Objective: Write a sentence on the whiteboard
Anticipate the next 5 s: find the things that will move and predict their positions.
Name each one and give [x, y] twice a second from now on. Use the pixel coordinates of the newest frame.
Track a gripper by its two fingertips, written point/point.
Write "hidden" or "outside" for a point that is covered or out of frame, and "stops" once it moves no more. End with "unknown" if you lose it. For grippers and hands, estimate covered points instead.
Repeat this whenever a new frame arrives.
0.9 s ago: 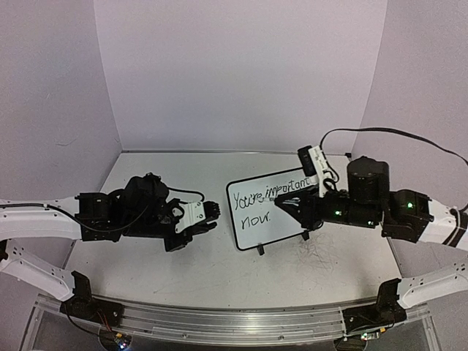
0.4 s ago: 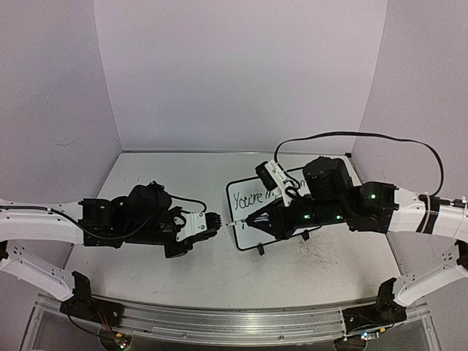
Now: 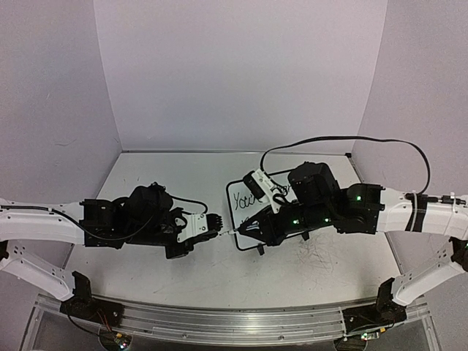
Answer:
whiteboard marker: [240, 230] [239, 229] [238, 227] [239, 228] [239, 230] [237, 232] [233, 233] [224, 239] [211, 252] [212, 254] [215, 263]
robot's left gripper: [206, 235]/[207, 238] [207, 236]/[207, 239] [206, 238]/[207, 241] [206, 238]/[207, 241] [206, 237]/[206, 240] [205, 238]/[206, 241] [206, 239]/[206, 242] [198, 242]/[199, 245] [183, 251]/[183, 255] [192, 241]/[195, 256] [188, 191]/[210, 218]
robot's right gripper: [240, 230]/[242, 229] [238, 230]/[239, 229] [237, 229]/[239, 228] [237, 229]/[239, 228] [237, 231]/[239, 230] [235, 234]/[236, 233] [230, 235]/[231, 234] [217, 241]/[218, 240] [199, 254]/[201, 254] [202, 253]/[204, 253] [207, 262]/[209, 261]

